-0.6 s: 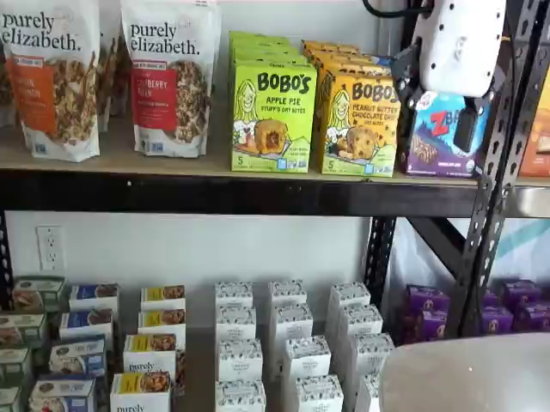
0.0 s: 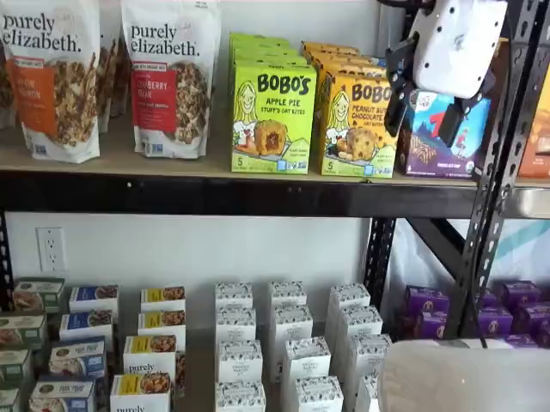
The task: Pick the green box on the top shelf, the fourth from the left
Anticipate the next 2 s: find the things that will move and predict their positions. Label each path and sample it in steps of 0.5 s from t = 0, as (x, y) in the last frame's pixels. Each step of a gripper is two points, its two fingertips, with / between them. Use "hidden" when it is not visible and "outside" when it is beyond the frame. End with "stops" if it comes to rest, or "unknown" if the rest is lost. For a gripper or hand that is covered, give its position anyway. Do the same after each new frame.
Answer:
white gripper with black fingers: (391, 135)/(447, 146) (373, 120)/(428, 130) (353, 108)/(408, 117) (332, 99)/(386, 108) (310, 90)/(363, 99)

